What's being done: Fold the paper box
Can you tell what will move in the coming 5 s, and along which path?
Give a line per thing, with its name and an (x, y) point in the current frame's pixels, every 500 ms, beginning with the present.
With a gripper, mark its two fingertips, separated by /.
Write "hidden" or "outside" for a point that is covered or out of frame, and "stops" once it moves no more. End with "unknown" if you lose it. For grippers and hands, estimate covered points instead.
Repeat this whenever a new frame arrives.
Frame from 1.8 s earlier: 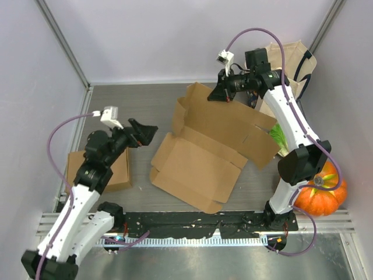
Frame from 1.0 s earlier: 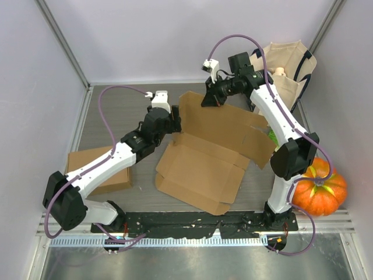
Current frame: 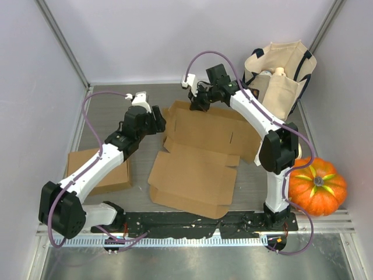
brown cardboard box blank: (203, 157) (203, 169) (200, 156) (198, 151) (194, 156) (194, 154) (194, 154) (195, 153) (196, 153) (195, 157) (194, 159)
robot's left gripper: (153, 122)/(165, 121) (157, 125)/(171, 123) (153, 118)/(156, 118) (154, 127)/(154, 127) (146, 122)/(155, 119) (160, 104)/(166, 106) (164, 104)/(170, 106) (165, 106)/(165, 106) (167, 105)/(167, 105) (170, 111)/(170, 111) (169, 111)/(169, 111)
robot's right gripper: (190, 109)/(191, 109) (193, 116)/(193, 116) (189, 103)/(189, 103) (186, 113)/(186, 113) (184, 108)/(184, 107) (182, 104)/(182, 103) (181, 105)/(181, 104) (179, 110)/(184, 94) (205, 93)/(224, 95) (202, 104)/(209, 120) (206, 107)/(207, 119)

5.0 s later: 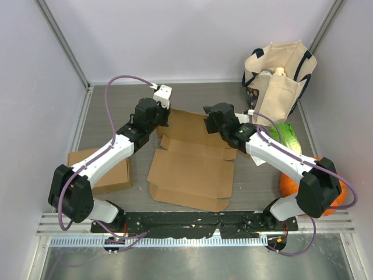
brown cardboard box blank: (194, 159) (193, 158) (197, 150) (197, 143) (201, 137) (202, 135) (202, 135) (203, 136) (204, 136) (205, 136) (210, 138)
robot's left gripper: (169, 111)/(169, 111) (163, 110)/(172, 112) (125, 110)/(139, 108) (133, 126)/(144, 122) (147, 135)/(150, 133) (163, 141)/(164, 140) (160, 145)/(160, 145) (158, 145)/(160, 144) (151, 126)/(164, 121) (160, 113)/(161, 113) (167, 116)/(167, 116)
robot's right gripper: (205, 108)/(206, 119) (202, 113)/(202, 114) (196, 108)/(196, 108) (197, 113)/(197, 113) (202, 101)/(202, 102) (202, 99)/(202, 99) (203, 97)/(203, 98) (204, 98)/(204, 99) (205, 98)/(205, 98) stops

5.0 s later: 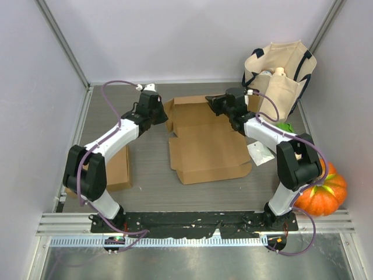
brown cardboard box blank: (210, 138) (208, 139) (209, 142) (209, 145) (209, 147) (208, 148) (207, 149) (208, 149) (208, 149) (206, 150) (201, 152)
robot's left gripper: (167, 116)/(167, 116) (166, 111)/(166, 111) (165, 113)/(165, 113) (177, 121)/(177, 121) (168, 127)/(168, 127) (170, 130)/(172, 130) (150, 133)/(156, 131) (159, 134)/(171, 133) (168, 127)/(177, 128) (169, 122)/(169, 122) (166, 124)/(171, 124)
robot's right gripper: (207, 99)/(207, 99) (208, 98)/(208, 98) (207, 101)/(207, 101) (208, 104)/(208, 105) (203, 105)/(203, 106) (205, 111)/(206, 112) (205, 113)/(206, 113) (205, 113)/(205, 113) (204, 112)/(204, 112) (201, 113)/(201, 114) (201, 116)/(201, 116)

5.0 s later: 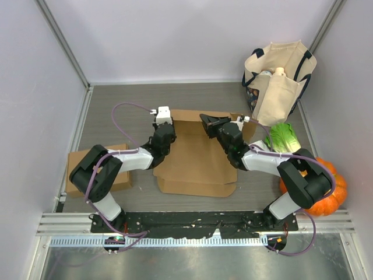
robot's left gripper: (166, 124)/(171, 123) (169, 123)/(169, 123) (164, 128)/(165, 128) (162, 129)/(163, 129) stops
robot's right gripper: (201, 115)/(201, 116) (202, 115)/(202, 116) (213, 126)/(226, 133) (234, 138)/(234, 138) (234, 139)/(234, 139) (229, 116)/(243, 118) (231, 119)/(246, 122) (214, 109)/(222, 115) (214, 108)/(216, 114) (232, 135)/(232, 135) (232, 141)/(232, 141)

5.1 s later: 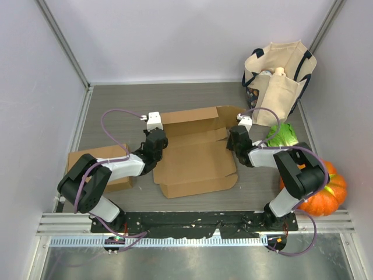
robot's left gripper: (159, 130)/(160, 130) (159, 130)/(160, 130) (159, 130)/(160, 129) (159, 130)/(159, 129) (159, 130)/(160, 129) (159, 129)/(160, 129) (159, 129)/(160, 129) (155, 133)/(165, 132) (179, 147)/(180, 147) (214, 153)/(214, 153) (213, 156)/(213, 156)
robot's right gripper: (231, 140)/(231, 140) (227, 128)/(227, 128) (232, 132)/(232, 132) (226, 131)/(227, 131) (212, 137)/(212, 137) (231, 125)/(240, 128) (234, 129)/(245, 129) (237, 124)/(239, 124) (236, 123)/(236, 123) (233, 127)/(233, 127) (237, 124)/(252, 124)

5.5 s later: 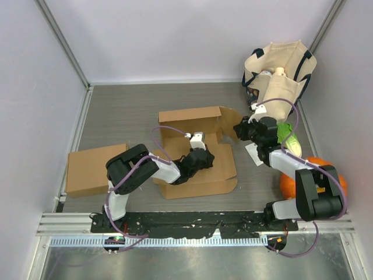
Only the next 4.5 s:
robot's left gripper: (213, 156)/(213, 156) (214, 155)/(214, 155) (214, 155)/(214, 155) (215, 155)/(215, 155) (216, 155)/(216, 155) (215, 155)/(215, 155) (213, 155)/(213, 155) (199, 156)/(202, 156) (157, 147)/(171, 144) (147, 140)/(160, 138)
robot's right gripper: (234, 127)/(237, 127) (227, 132)/(229, 132) (215, 144)/(227, 142) (256, 122)/(272, 124) (227, 134)/(240, 129) (216, 130)/(227, 124) (212, 127)/(218, 122) (211, 121)/(212, 121) (210, 122)/(211, 122) (207, 123)/(209, 122)

